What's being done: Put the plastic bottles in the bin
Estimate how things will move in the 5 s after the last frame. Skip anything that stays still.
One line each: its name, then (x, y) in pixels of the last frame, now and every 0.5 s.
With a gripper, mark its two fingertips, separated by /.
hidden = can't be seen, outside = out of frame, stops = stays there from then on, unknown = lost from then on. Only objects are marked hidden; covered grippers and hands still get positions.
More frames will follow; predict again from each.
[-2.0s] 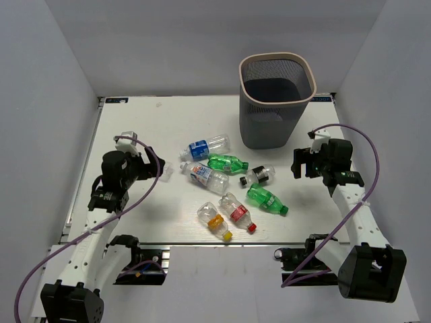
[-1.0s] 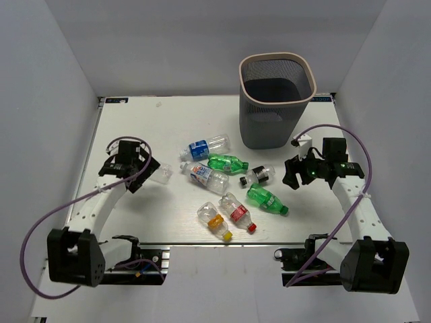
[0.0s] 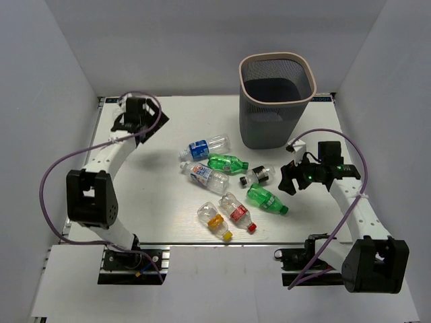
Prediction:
clear unlabeled bottle: (125, 115) (102, 124) (98, 129) (98, 132) hidden hidden hidden hidden hidden hidden hidden
robot's left gripper: (151, 134)/(166, 120) (127, 133)/(146, 125) (117, 141)/(136, 131) (98, 146)/(118, 136) (89, 147)/(108, 143) (80, 153)/(96, 150) (77, 158)/(94, 156) (75, 151)/(92, 150) (74, 151)/(91, 150) (73, 151)/(90, 150) (82, 152)/(87, 152)
robot's right gripper: (279, 187)/(291, 177) (278, 187)/(290, 177) (276, 187)/(288, 177) (273, 189)/(284, 179) (275, 189)/(283, 179) (278, 187)/(284, 178) (278, 189)/(285, 180) (278, 190)/(284, 181) (277, 185)/(284, 177) stops

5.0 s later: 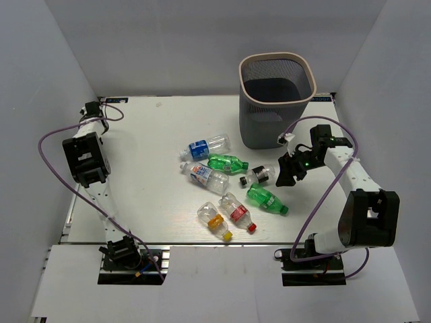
clear unlabeled bottle: hidden hidden hidden (174, 87) (212, 37) (250, 52) (267, 116) stops
green bottle: (267, 199) (267, 199) (267, 199) (267, 199) (267, 199) (267, 199) (267, 199) (267, 199) (267, 197) (263, 150) (260, 81)
robot's left gripper: (82, 152)/(87, 152) (83, 150)/(88, 149) (109, 126)/(115, 125) (175, 96)/(181, 96) (214, 47)/(217, 48) (251, 60)/(256, 60) (235, 61)/(250, 60) (175, 157)/(195, 154) (177, 174)/(194, 162) (190, 174)/(207, 160) (192, 179)/(209, 165)
robot's right gripper: (276, 184)/(283, 177) (275, 184)/(282, 177) (275, 186)/(281, 178) (274, 189)/(280, 180) (274, 194)/(281, 185) (273, 198)/(281, 185) (273, 195)/(278, 177) (264, 203)/(267, 186) (263, 204)/(267, 194) (257, 164)/(259, 147) (249, 78)/(262, 64)

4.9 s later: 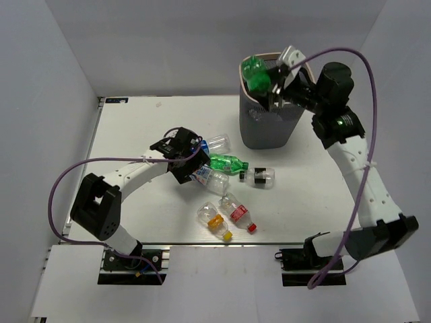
clear bottle with orange and blue label: (205, 177) (207, 177) (204, 179) (212, 150) (243, 80) (268, 100) (277, 107) stops
small bottle with black label: (258, 177) (258, 178) (258, 178) (258, 178) (258, 178) (258, 178) (258, 173) (262, 166) (268, 162) (270, 166) (264, 153)
robot's left gripper: (191, 178)/(208, 165) (192, 182)/(209, 169) (198, 182)/(211, 173) (202, 162)/(216, 155) (245, 63)/(260, 58) (256, 65)/(275, 58) (201, 96)/(226, 93) (178, 176)/(200, 172) (183, 176)/(205, 172) (186, 178)/(207, 175) (190, 187)/(210, 189)
robot's right gripper: (248, 90)/(259, 73) (253, 85)/(272, 73) (264, 109)/(282, 93) (269, 159)/(272, 153) (267, 191)/(273, 177) (267, 197)/(275, 180) (264, 190)/(269, 172) (260, 176)/(266, 159) (260, 170)/(271, 156) (265, 173)/(275, 163) (257, 164)/(258, 154)

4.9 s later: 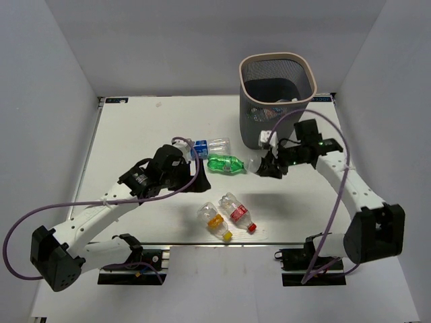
small bottle with black label: (263, 166) (267, 83) (258, 96) hidden hidden hidden hidden hidden hidden hidden hidden
bottle with orange label and yellow cap: (215, 221) (215, 221) (215, 221) (215, 221) (215, 221) (217, 218) (229, 175) (248, 114) (264, 78) (273, 98) (275, 108)
robot's left gripper: (189, 185)/(210, 186) (186, 193)/(207, 186) (192, 202)/(211, 188) (199, 216)/(220, 204) (197, 220)/(217, 208) (201, 217)/(216, 208) (216, 161)/(236, 154) (246, 79)/(267, 74) (238, 57)/(258, 50) (231, 66)/(255, 61) (153, 138)/(178, 132)
robot's right gripper: (260, 174)/(261, 164) (256, 88)/(264, 78) (260, 70)/(279, 62) (278, 88)/(291, 82) (275, 125)/(286, 117) (269, 163)/(275, 146) (272, 186)/(273, 184) (273, 196)/(274, 193) (271, 202)/(274, 190) (254, 206)/(256, 193) (232, 211)/(240, 197)

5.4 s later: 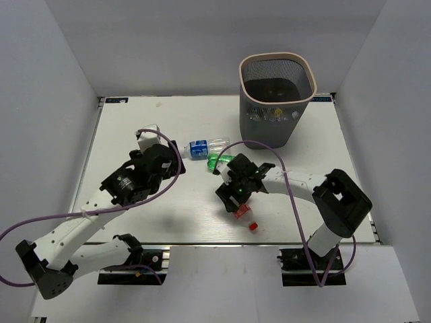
bottle with red label and red cap: (240, 210) (243, 175) (257, 113) (274, 86) (271, 101) (271, 101) (271, 101) (271, 101) (272, 102) stops
clear bottle with blue label: (205, 148) (205, 148) (205, 148) (205, 148) (206, 147) (206, 144) (210, 116) (231, 69) (260, 67) (271, 90) (268, 91)
robot's left gripper: (155, 166)/(180, 160) (177, 174)/(198, 165) (180, 161)/(197, 146) (185, 155)/(199, 138) (191, 156)/(203, 140) (197, 151)/(205, 136) (201, 133)/(209, 123) (220, 50)/(229, 43) (249, 62)/(264, 54) (223, 68)/(243, 63) (164, 161)/(184, 156)
robot's right gripper: (228, 210)/(238, 197) (225, 186)/(232, 172) (242, 59)/(260, 46) (271, 64)/(294, 55) (272, 99)/(291, 86) (268, 143)/(284, 129) (269, 165)/(270, 163) (269, 178)/(269, 178) (266, 190)/(272, 174) (253, 191)/(257, 171) (233, 172)/(238, 153)

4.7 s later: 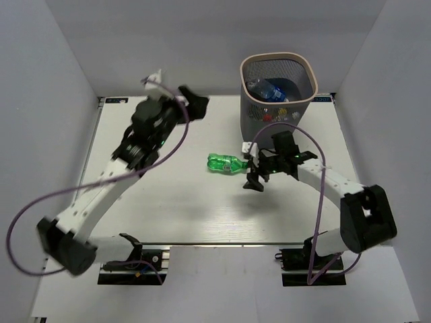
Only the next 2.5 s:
green bottle: (227, 164) (227, 164) (221, 163) (227, 105) (256, 89) (272, 107)
robot's left gripper: (186, 102)/(208, 98) (159, 170)/(179, 164) (156, 177)/(176, 170) (162, 182)/(182, 175) (166, 177)/(186, 171) (169, 173)/(190, 169)
robot's right gripper: (243, 186)/(246, 167) (228, 172)/(232, 153) (224, 175)/(226, 162) (210, 119)/(215, 101) (257, 75)/(274, 65) (262, 68)/(283, 55)

